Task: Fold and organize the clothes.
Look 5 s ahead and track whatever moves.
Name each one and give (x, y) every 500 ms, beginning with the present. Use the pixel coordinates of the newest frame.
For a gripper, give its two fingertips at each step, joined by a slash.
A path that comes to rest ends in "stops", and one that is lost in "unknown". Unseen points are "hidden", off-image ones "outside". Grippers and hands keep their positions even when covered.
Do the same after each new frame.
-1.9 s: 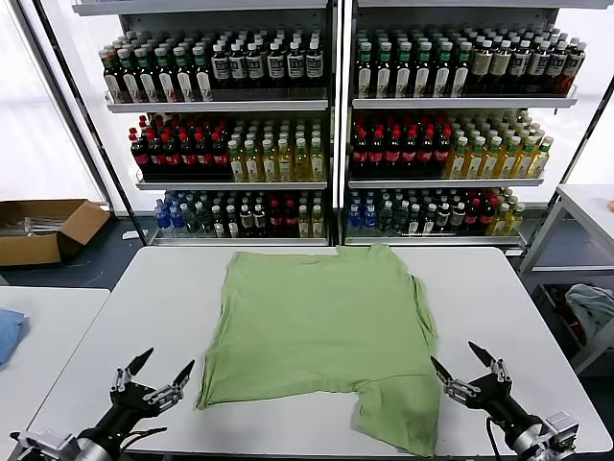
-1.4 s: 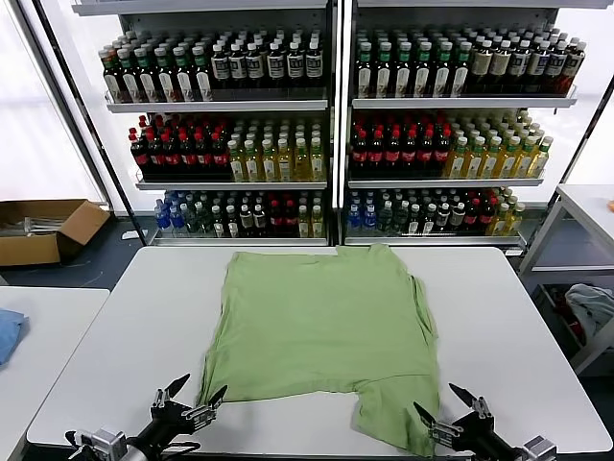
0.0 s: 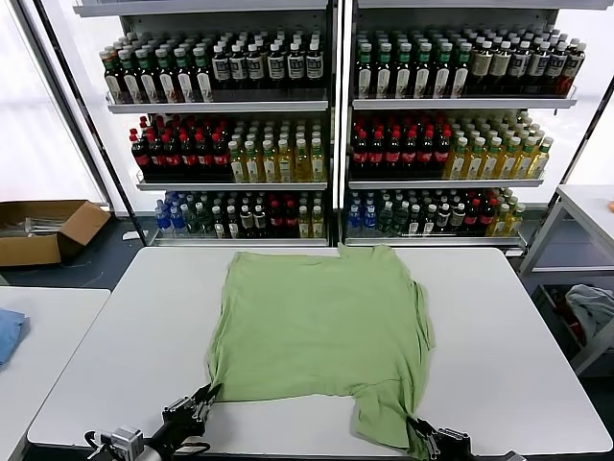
green polo shirt: (324, 332) (322, 337) (321, 338) (320, 329) (320, 315) (319, 308) (319, 307) (319, 307) (317, 308) (314, 309) (309, 317)
robot's left gripper: (215, 390)/(219, 391) (207, 384)/(209, 385) (199, 374)/(202, 374) (196, 354)/(198, 354) (207, 330)/(208, 330) (211, 312)/(219, 312) (183, 314)/(210, 312) (182, 334)/(215, 330) (196, 337)/(216, 334) (201, 339)/(203, 339) (188, 349)/(190, 349)
robot's right gripper: (410, 416)/(408, 418) (411, 418)/(409, 419) (404, 415)/(402, 417) (402, 372)/(399, 373) (400, 327)/(398, 328) (400, 303)/(393, 305) (425, 300)/(398, 308) (431, 335)/(397, 344) (416, 349)/(396, 354) (406, 351)/(403, 352) (409, 360)/(406, 361)

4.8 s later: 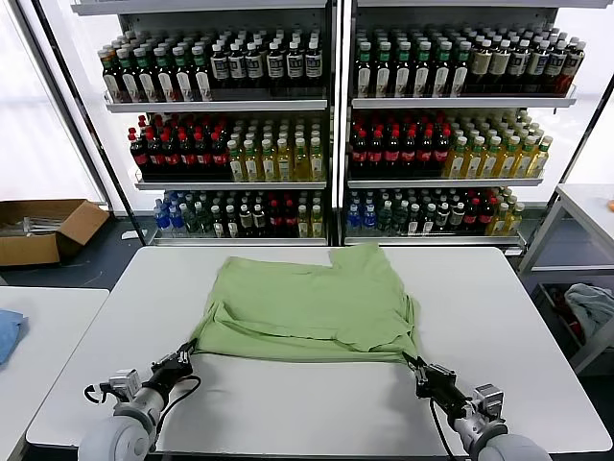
green polo shirt: (313, 310) (305, 330) (301, 357) stops
robot's left gripper: (194, 342)/(196, 342) (175, 363)/(177, 363) (164, 399)/(175, 398) (130, 389)/(166, 386) (148, 344)/(185, 347) (182, 316)/(212, 321) (196, 295)/(224, 301) (196, 294)/(223, 299) (209, 303)/(220, 306) (218, 306)/(219, 306) (216, 291)/(218, 292)
robot's right gripper: (407, 353)/(404, 354) (410, 381)/(407, 382) (415, 402)/(404, 407) (445, 338)/(416, 350) (431, 293)/(403, 303) (401, 280)/(376, 287) (382, 277)/(358, 285) (377, 278)/(358, 284) (366, 285)/(361, 287) (365, 283)/(363, 283) (377, 281)/(375, 281)

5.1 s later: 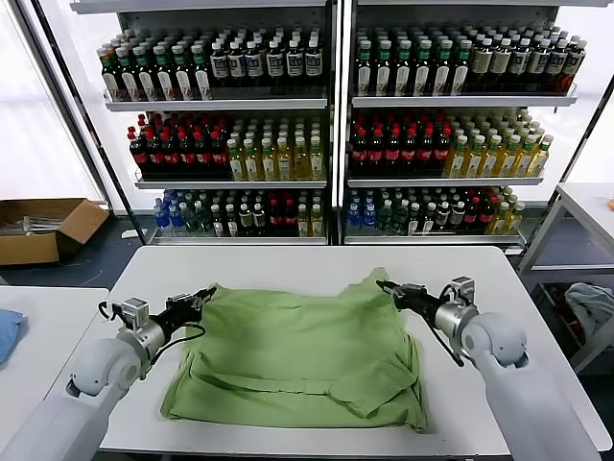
green polo shirt: (300, 357) (298, 370) (298, 381) (298, 383) (298, 383) (300, 383) (303, 383) (240, 374) (152, 352) (177, 357) (194, 360)
robot's left gripper: (214, 290)/(216, 290) (199, 306)/(201, 307) (192, 344)/(195, 345) (170, 347)/(194, 353) (165, 360)/(202, 359) (175, 377)/(201, 372) (194, 377)/(199, 376) (146, 349)/(148, 348) (55, 303)/(57, 302) (101, 301)/(104, 300) (166, 317)/(168, 316)
robot's right gripper: (380, 285)/(378, 285) (393, 323)/(391, 324) (401, 361)/(398, 362) (472, 336)/(449, 343) (525, 341)/(486, 347) (535, 345)/(494, 351) (529, 335)/(488, 343) (518, 318)/(477, 330) (521, 309)/(478, 321) (521, 311)/(479, 321) (511, 320)/(469, 328)

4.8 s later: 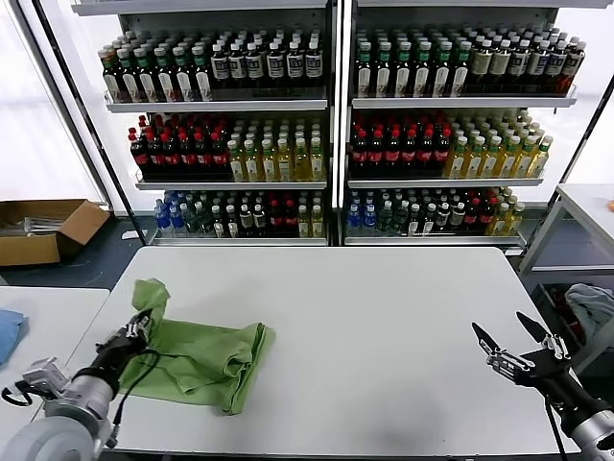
green polo shirt: (192, 359) (196, 361) (201, 364) (205, 366) (205, 366) (205, 366) (209, 366) (204, 364) (154, 359) (73, 346) (96, 355)
robot's left gripper: (143, 308)/(145, 307) (196, 331)/(198, 330) (237, 357)/(248, 352) (220, 351)/(250, 339) (137, 337)/(172, 326) (132, 354)/(167, 343) (156, 355)/(181, 347) (166, 352)/(171, 350) (112, 353)/(114, 352) (7, 321)/(10, 319) (77, 322)/(80, 321)
robot's right gripper: (516, 315)/(474, 324) (505, 324)/(464, 332) (502, 328)/(462, 336) (497, 331)/(456, 339) (492, 333)/(451, 341) (494, 333)/(453, 341) (496, 334)/(455, 341) (497, 334)/(456, 341) (498, 333)/(457, 339) (501, 334)/(460, 339) (507, 334)/(466, 338)

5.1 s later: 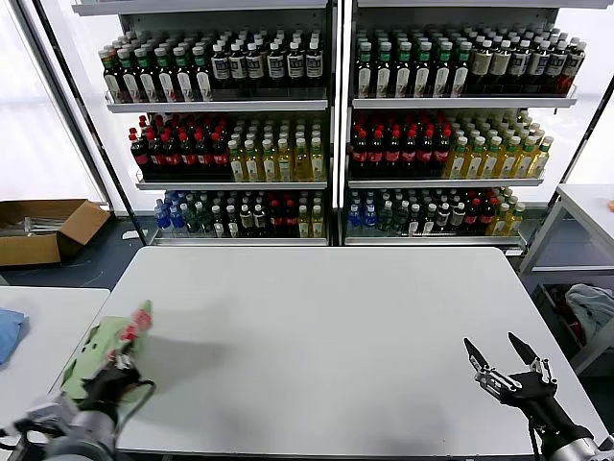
green polo shirt: (106, 358) (189, 369) (228, 371) (228, 371) (228, 371) (238, 372) (269, 372) (299, 372) (311, 372) stops
robot's left gripper: (107, 333)/(110, 332) (233, 364)/(236, 363) (270, 347)/(284, 343) (226, 326)/(260, 317) (179, 315)/(216, 302) (166, 314)/(203, 300) (161, 317)/(199, 303) (166, 319)/(203, 304) (169, 320)/(206, 305) (167, 321)/(203, 306) (164, 321)/(201, 306)
robot's right gripper: (507, 335)/(465, 339) (501, 339)/(459, 344) (464, 341)/(424, 349) (377, 358)/(342, 366) (308, 374)/(277, 385) (281, 378)/(269, 384) (308, 372)/(305, 373) (383, 357)/(372, 364) (386, 335)/(354, 352) (337, 348)/(304, 365) (346, 329)/(312, 344)

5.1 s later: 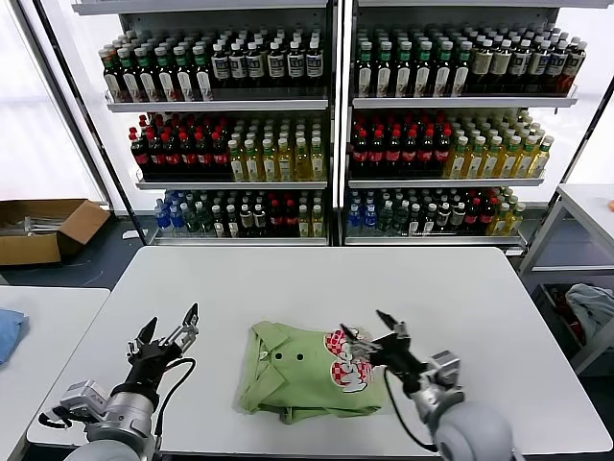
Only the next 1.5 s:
robot's left gripper: (161, 320)/(199, 306) (145, 306)/(184, 299) (125, 303)/(165, 301) (117, 304)/(159, 304)
robot's right gripper: (361, 319)/(327, 333) (467, 302)/(429, 309) (515, 314)/(475, 318) (528, 325)/(487, 327)

